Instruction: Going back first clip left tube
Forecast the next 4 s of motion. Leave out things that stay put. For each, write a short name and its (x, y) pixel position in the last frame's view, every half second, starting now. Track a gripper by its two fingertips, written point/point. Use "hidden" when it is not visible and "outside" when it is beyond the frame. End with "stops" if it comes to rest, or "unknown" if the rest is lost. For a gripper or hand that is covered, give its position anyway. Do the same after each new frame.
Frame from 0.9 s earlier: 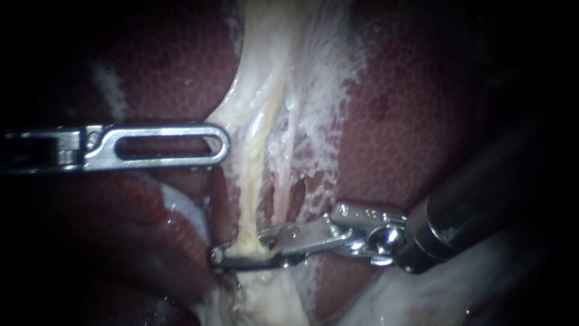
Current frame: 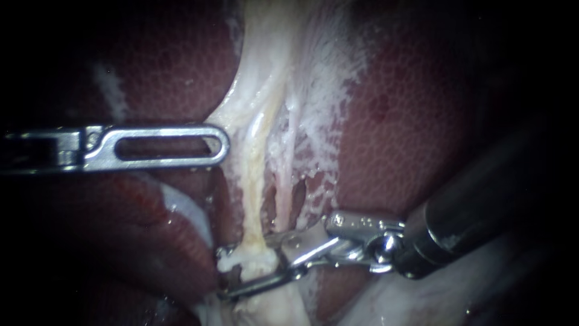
white surgical clip: (246, 258) (250, 253) (253, 251) (254, 251) (253, 252) (253, 252) (257, 252) stops
left gripper: (229, 144)/(225, 148) (229, 144)/(225, 148) (229, 144)/(225, 148) (228, 144)/(224, 148) (227, 145)/(223, 148) (228, 144)/(225, 148) (240, 155)/(236, 158) (251, 163)/(246, 166) (253, 164)/(249, 167)
right gripper: (220, 252)/(223, 296) (222, 236)/(228, 289) (237, 225)/(243, 283) (280, 204)/(286, 265) (330, 174)/(338, 239) (355, 159)/(362, 227) stops

